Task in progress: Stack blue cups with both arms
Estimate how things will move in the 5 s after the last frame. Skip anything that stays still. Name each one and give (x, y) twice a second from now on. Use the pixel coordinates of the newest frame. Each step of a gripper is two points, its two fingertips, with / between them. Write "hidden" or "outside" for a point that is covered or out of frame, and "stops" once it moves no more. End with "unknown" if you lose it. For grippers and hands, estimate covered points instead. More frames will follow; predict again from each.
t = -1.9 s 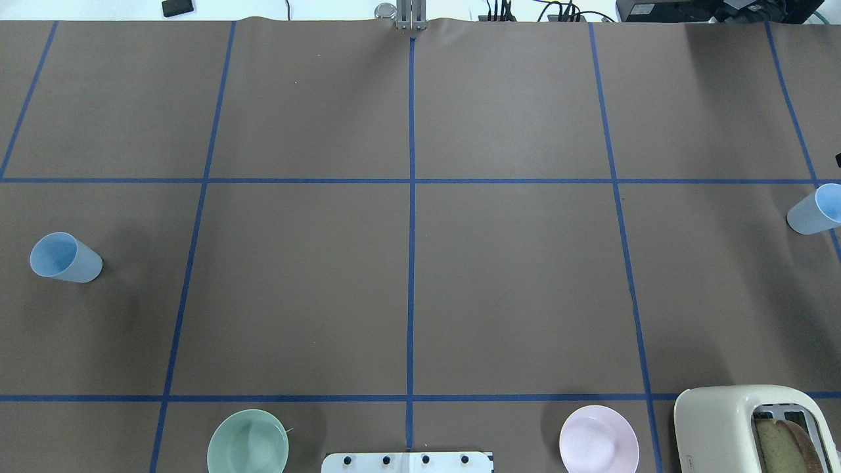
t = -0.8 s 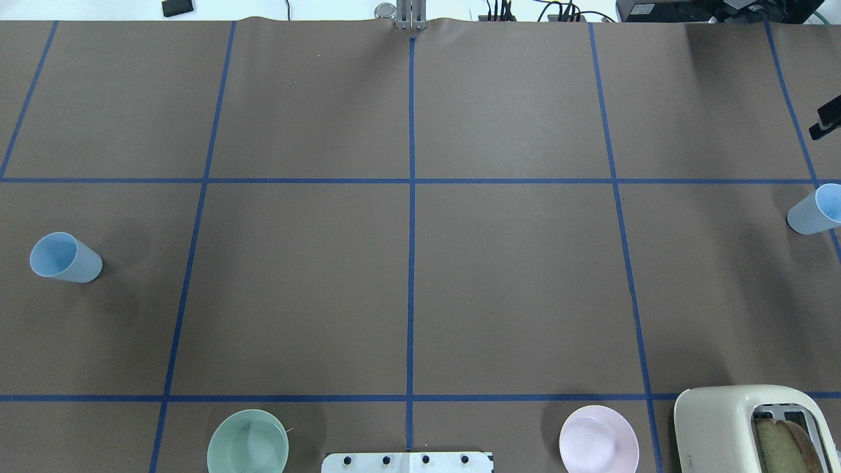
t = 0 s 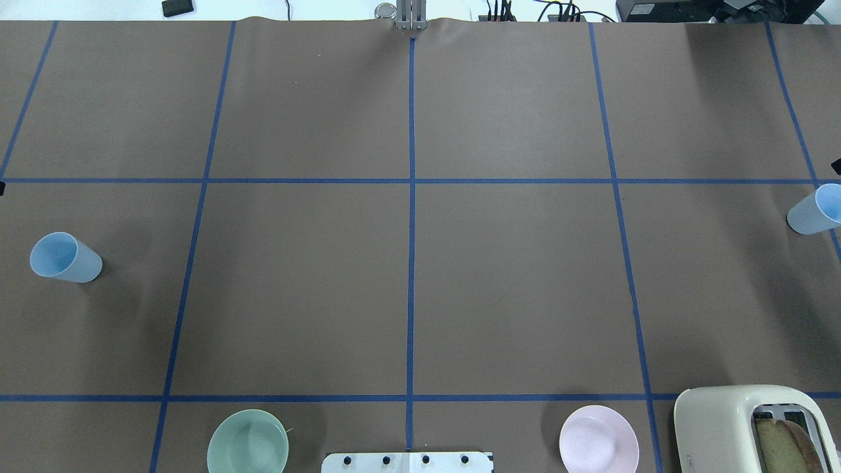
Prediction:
light blue cup: (66, 258) (66, 258) (66, 258) (65, 259) (64, 263) (70, 258) (88, 242) (173, 207) (264, 194) (316, 211) (349, 219)
robot's left gripper: outside/(0, 190) outside/(32, 229) outside/(38, 256) (11, 267)/(52, 267) (36, 265)/(51, 265) (53, 262)/(54, 262) (63, 241)/(65, 241) (133, 194)/(135, 193) (242, 204)/(244, 203) (293, 220)/(295, 219) (326, 229)/(328, 228)
robot's right gripper: (836, 169)/outside outside outside outside outside outside outside outside outside (840, 193)/outside (833, 196)/outside

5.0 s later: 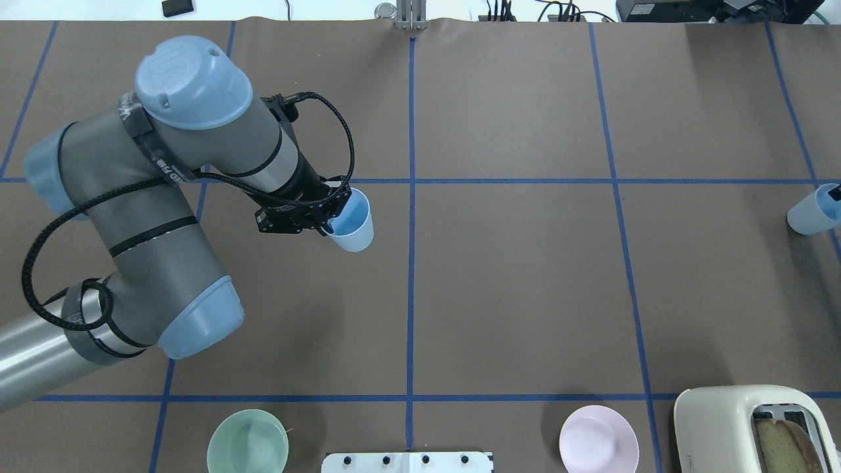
light blue cup: (350, 219) (367, 228) (385, 237) (402, 246) (407, 250) stops
light blue cup: (819, 209) (811, 199) (804, 189) (797, 179) (780, 155) (741, 129) (681, 118) (596, 136) (508, 174) (447, 200) (418, 222)
robot's left gripper: (326, 229)/(328, 228) (351, 243)/(353, 243) (373, 249)/(374, 248) (383, 254)/(384, 253) (387, 256)/(388, 256) (387, 258)/(391, 256) (387, 259)/(395, 256) (375, 249)/(398, 241) (315, 220)/(349, 213) (230, 189)/(271, 189) (180, 182)/(220, 185)
robot's right gripper: (833, 196)/outside (838, 191)/(839, 190) (833, 181)/(834, 180) (819, 166)/(820, 165) (802, 144)/(803, 143) (774, 102)/(775, 101) (705, 102)/(706, 102) (623, 123)/(625, 122) (529, 167)/(530, 167) (467, 193)/(468, 193) (439, 219)/(440, 219)

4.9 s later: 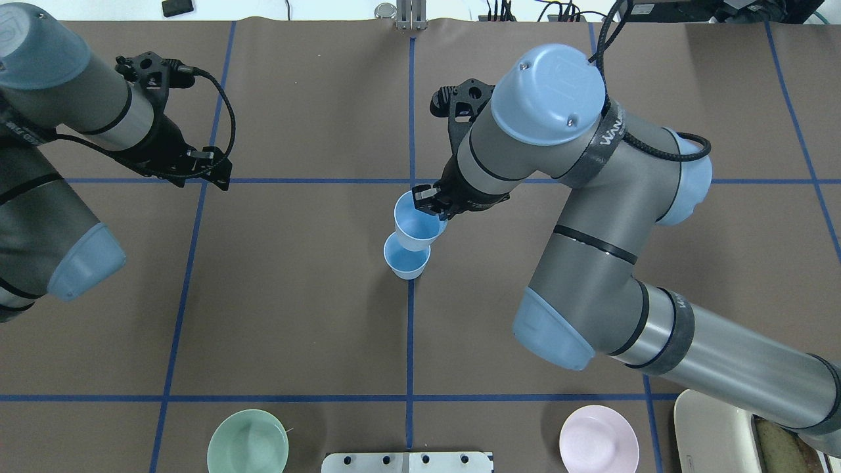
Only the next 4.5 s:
light blue cup: (419, 219) (415, 227) (412, 235) (408, 245) stops
robot's left gripper: (186, 181)/(227, 184) (176, 183)/(216, 186) (175, 183)/(215, 186) (175, 183)/(215, 186) (172, 179)/(212, 182) (126, 160)/(166, 165) (23, 138)/(74, 149) outside outside outside
robot's right gripper: (443, 213)/(445, 213) (431, 227)/(433, 227) (432, 230)/(434, 230) (432, 233)/(434, 233) (423, 218)/(458, 212) (474, 145)/(529, 138) (589, 102)/(643, 95) (735, 128)/(789, 120) outside outside

